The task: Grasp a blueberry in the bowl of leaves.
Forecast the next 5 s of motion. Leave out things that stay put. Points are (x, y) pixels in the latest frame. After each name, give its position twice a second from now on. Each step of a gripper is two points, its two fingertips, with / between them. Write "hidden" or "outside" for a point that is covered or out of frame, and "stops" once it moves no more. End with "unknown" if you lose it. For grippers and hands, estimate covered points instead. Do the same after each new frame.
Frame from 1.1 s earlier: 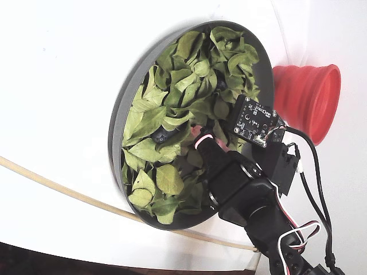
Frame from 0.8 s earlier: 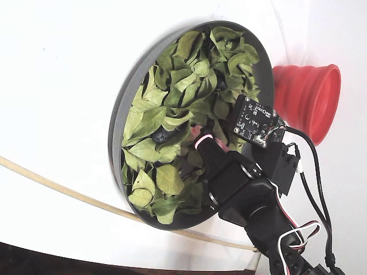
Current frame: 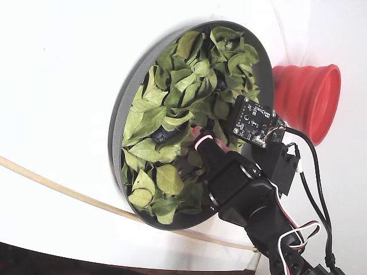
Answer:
robot gripper: (192, 127)/(198, 127) (192, 127)/(198, 127) (193, 135)/(202, 134) (192, 136)/(201, 134) (190, 136)/(199, 135) (190, 135)/(199, 134) (191, 133)/(199, 132) (192, 131)/(200, 129) (191, 132)/(200, 131) (195, 133)/(204, 132) (203, 132)/(212, 131)

